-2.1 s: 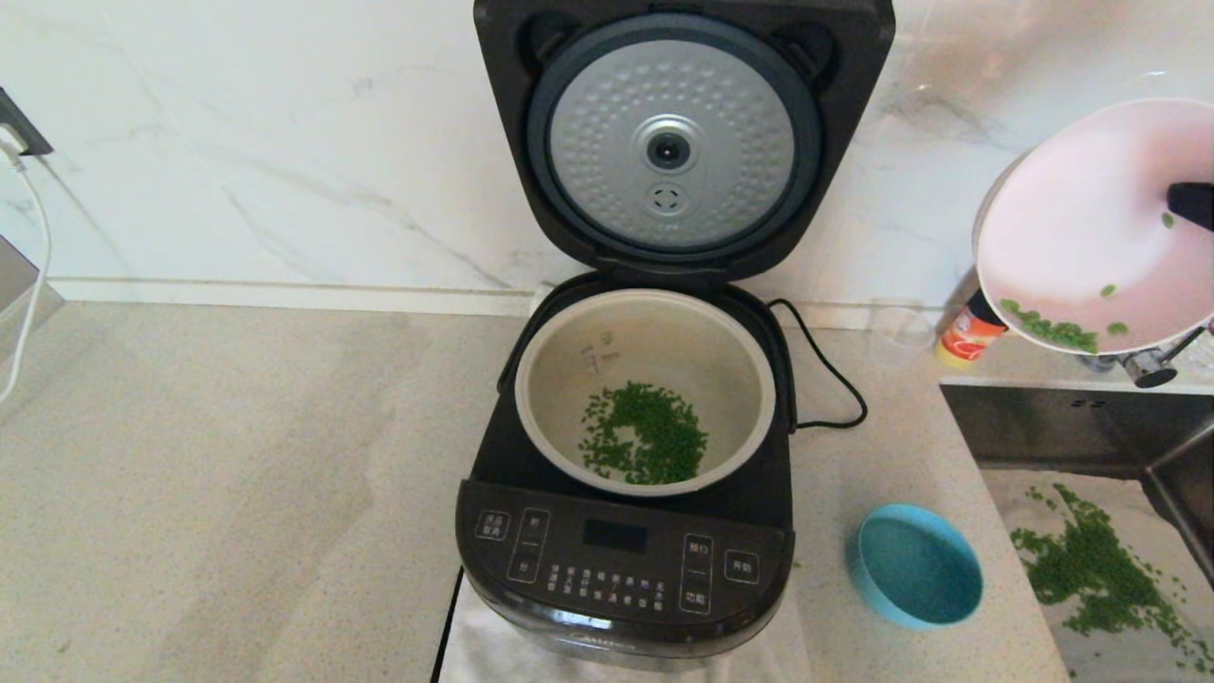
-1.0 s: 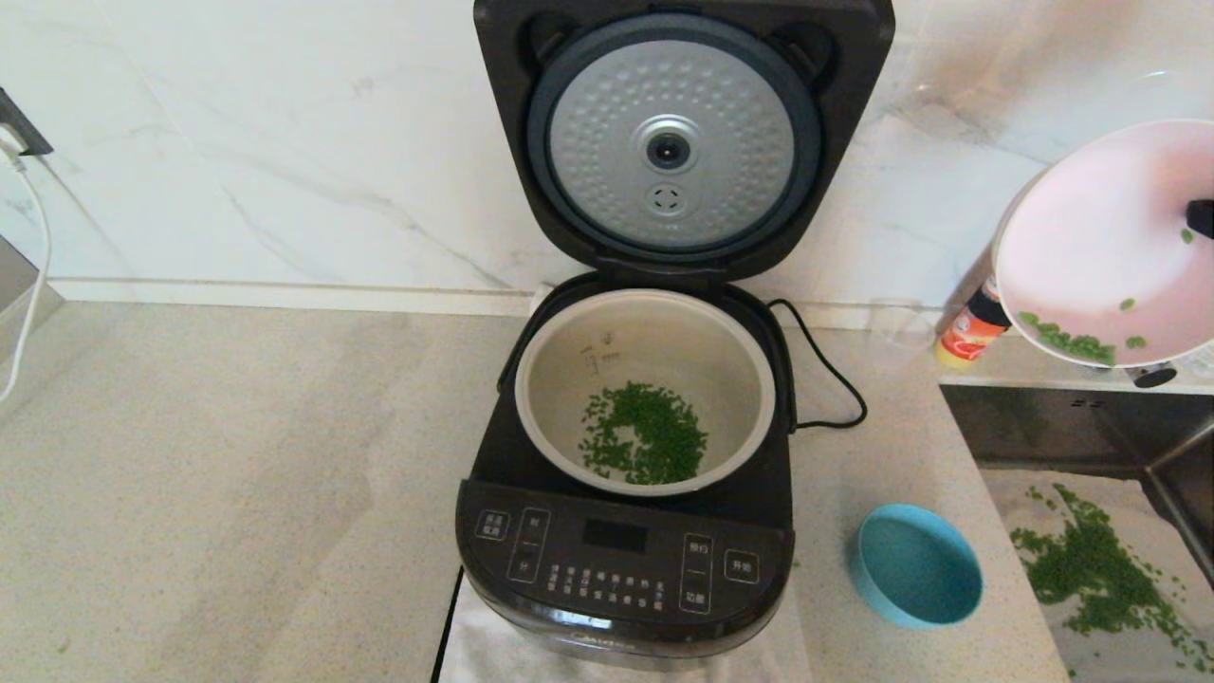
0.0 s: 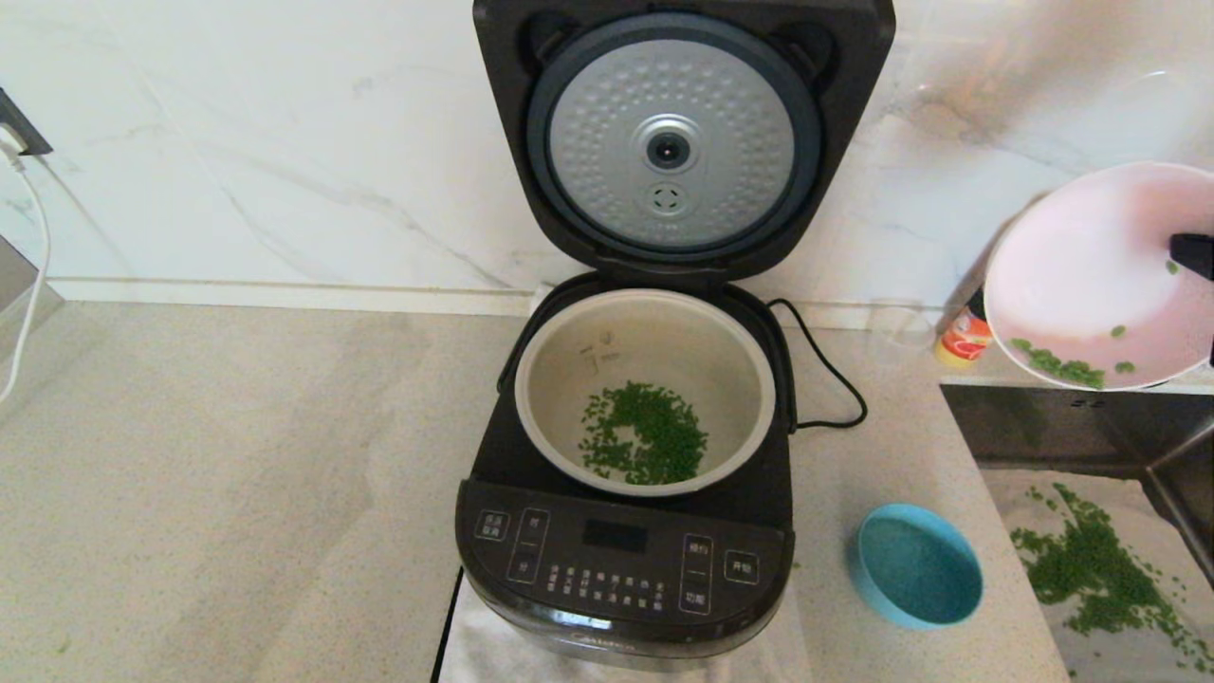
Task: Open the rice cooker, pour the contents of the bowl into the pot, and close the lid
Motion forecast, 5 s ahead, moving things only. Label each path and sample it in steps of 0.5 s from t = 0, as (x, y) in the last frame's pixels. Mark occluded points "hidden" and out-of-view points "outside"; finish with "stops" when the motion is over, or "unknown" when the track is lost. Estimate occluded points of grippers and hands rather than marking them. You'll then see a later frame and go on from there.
pink bowl: (1112, 277) (1106, 293) (1101, 309) (1097, 370) (1103, 438) (1091, 485) (1043, 508) (998, 482) (934, 446) (899, 419) (896, 412)
robot's right gripper: outside outside outside (1209, 309) (1197, 409) (1183, 460) (1109, 506) (1051, 485) (981, 452) (936, 424) (933, 420)

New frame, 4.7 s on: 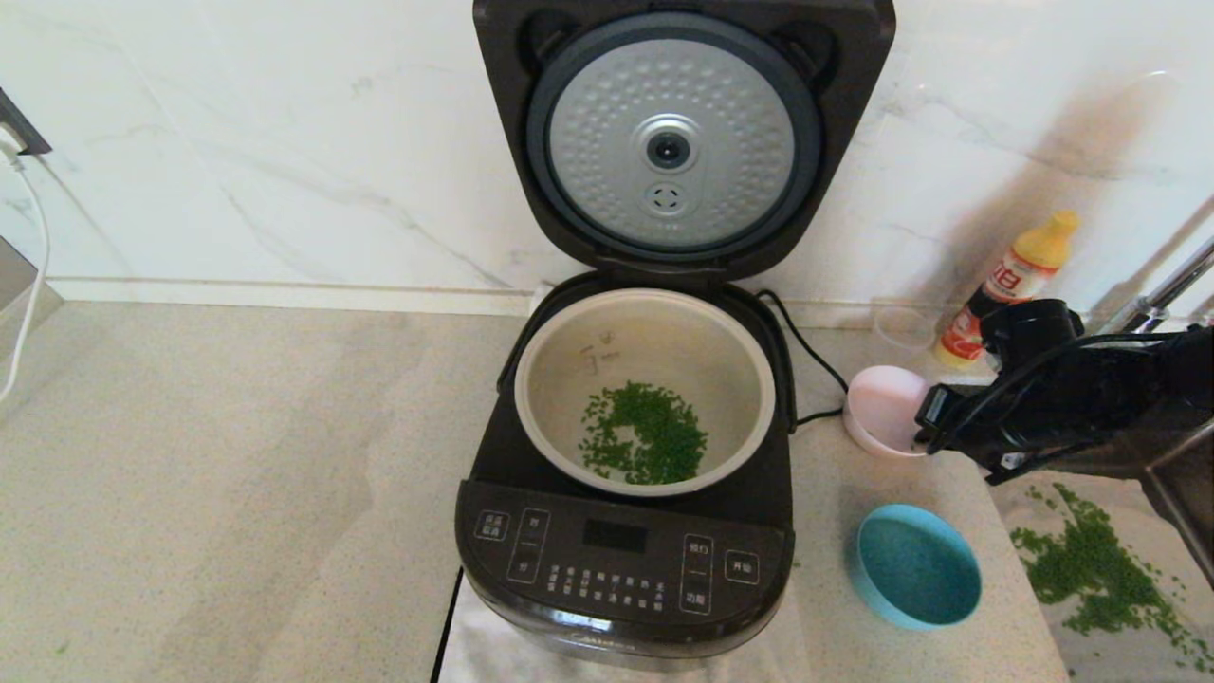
robot's right gripper: (933, 422) (934, 419) (956, 406) (981, 373) (1035, 404) (1024, 521) (1010, 573) (990, 566) (981, 554) (958, 558) (959, 563)

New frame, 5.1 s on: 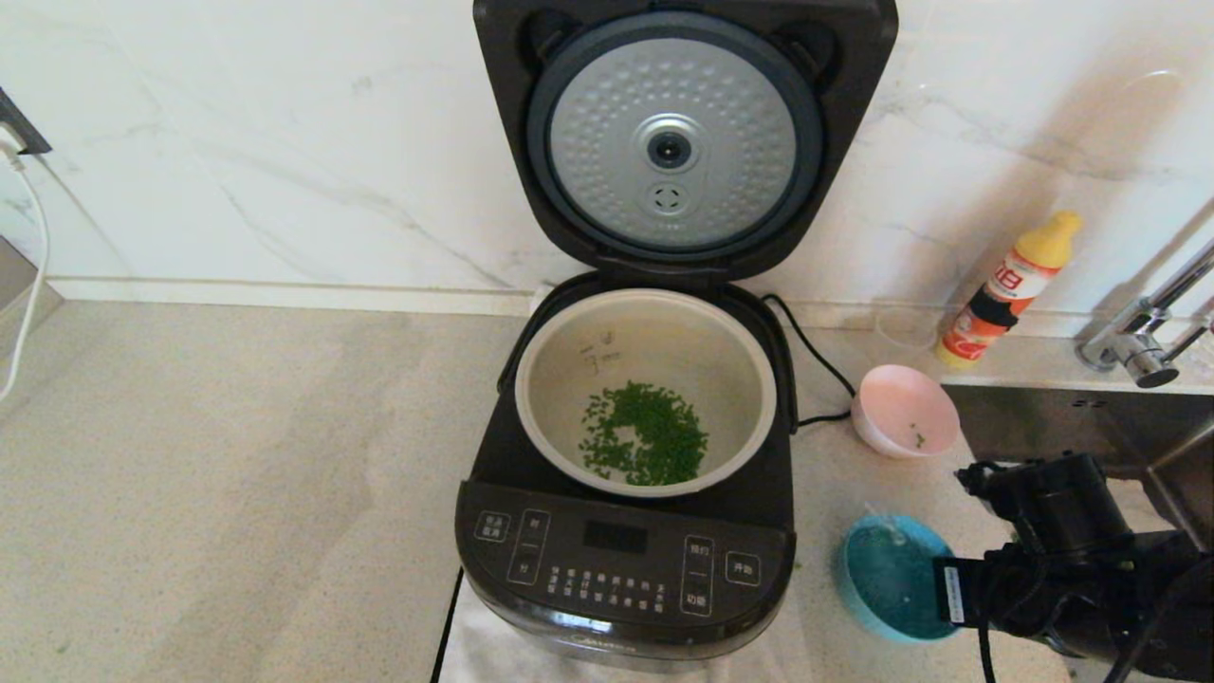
blue bowl: (903, 579) (910, 575) (916, 571) (932, 555) (948, 520) (962, 468) (955, 409) (880, 354) (794, 335) (739, 332) (696, 331)
robot's right gripper: (959, 564) (961, 562) (978, 548) (1001, 537) (1021, 494) (1045, 439) (1049, 371) (960, 311) (868, 293) (814, 294) (770, 292)

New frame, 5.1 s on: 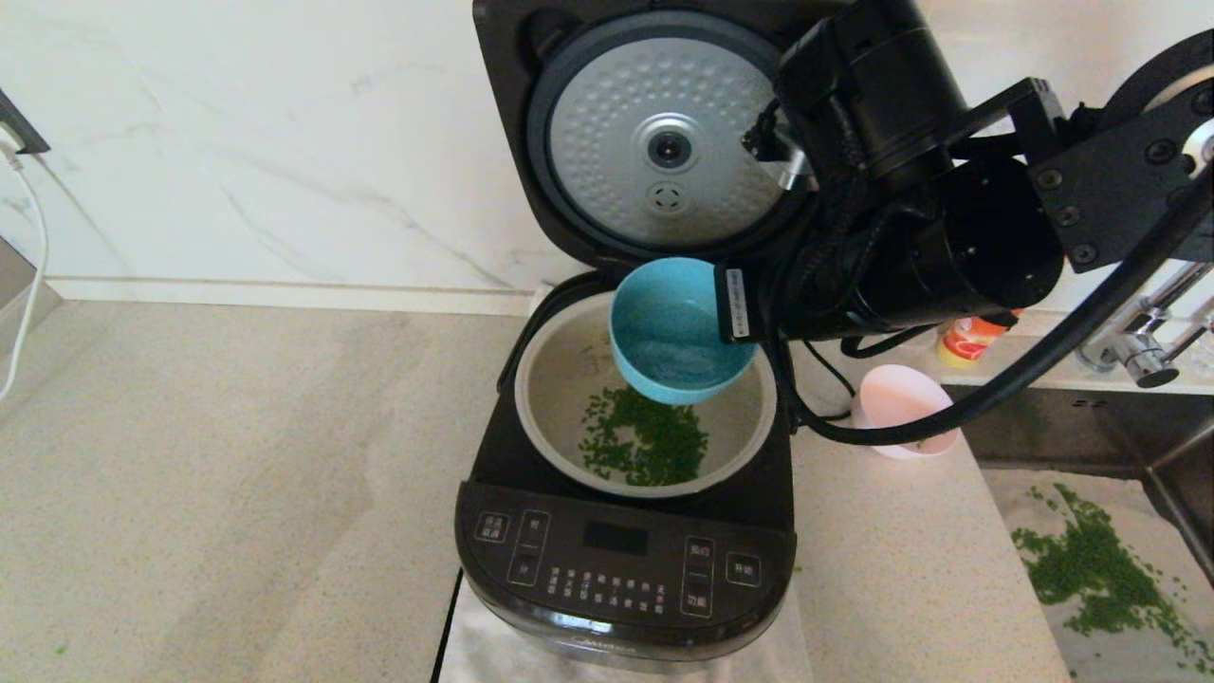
blue bowl: (685, 330) (660, 324) (650, 305) (652, 292) (649, 283) (645, 273) (642, 257) (639, 231) (641, 216) (659, 229) (646, 229)
robot's right gripper: (759, 289) (733, 286) (721, 273) (719, 264) (714, 246) (705, 254) (715, 254) (722, 201) (728, 192) (736, 215) (728, 207)

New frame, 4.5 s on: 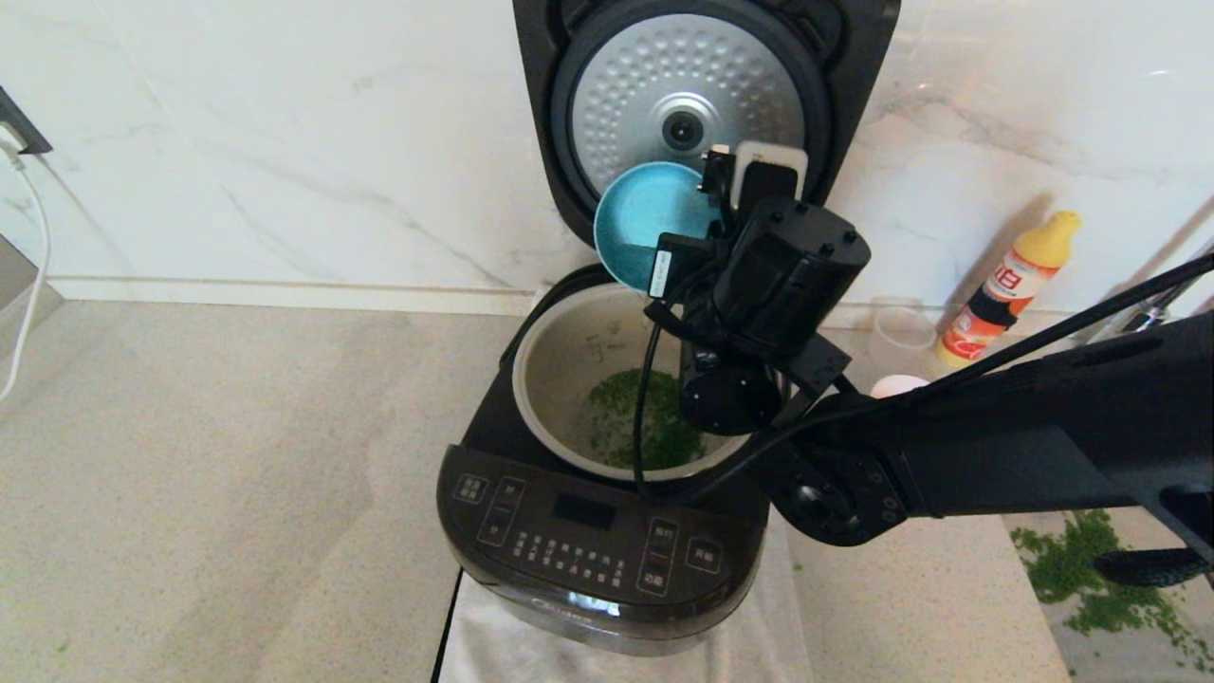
blue bowl: (660, 230) (645, 229) (630, 228) (623, 200) (628, 180) (629, 175) (622, 211) (651, 233) (697, 253) (862, 255) (1023, 297)
robot's right gripper: (735, 217) (728, 205) (711, 218) (712, 189) (721, 170) (724, 160) (713, 196) (716, 227) (784, 217) (952, 183) (1157, 252)

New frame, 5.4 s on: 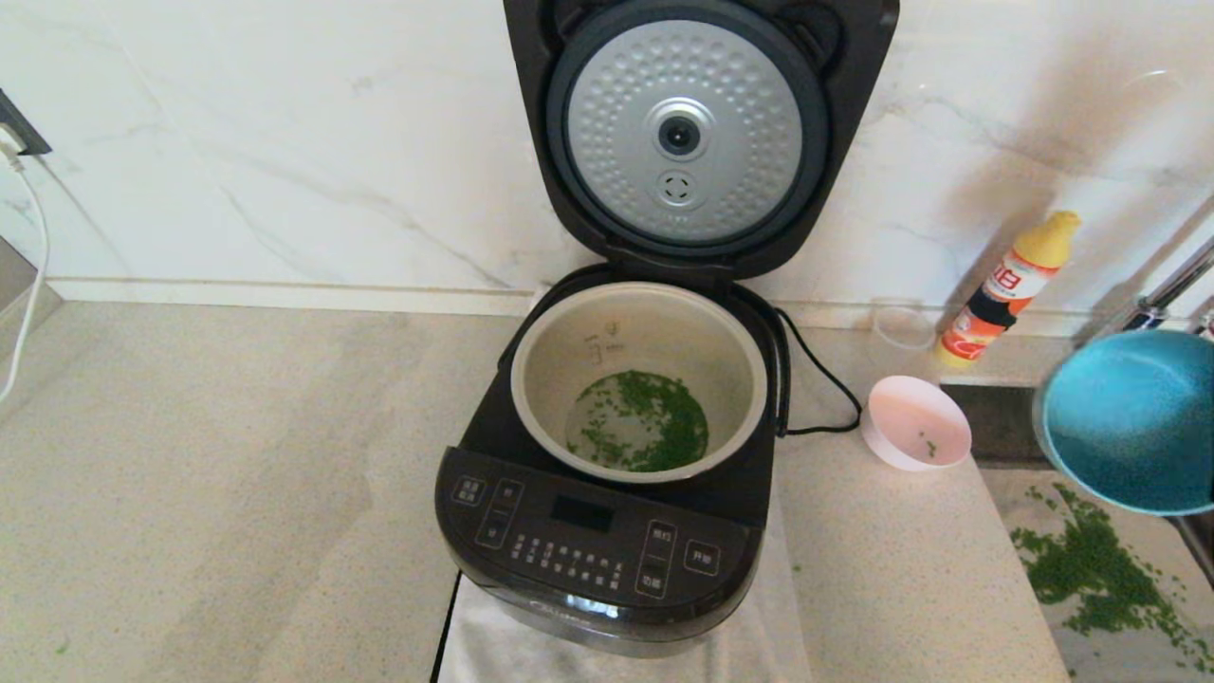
blue bowl: (1144, 421) (1180, 592) (1099, 681) (1009, 676) (965, 647) (948, 632) stops
robot's right gripper: outside outside outside (1088, 681) (1028, 626) (1017, 612) (1049, 584) (1177, 545) outside outside outside

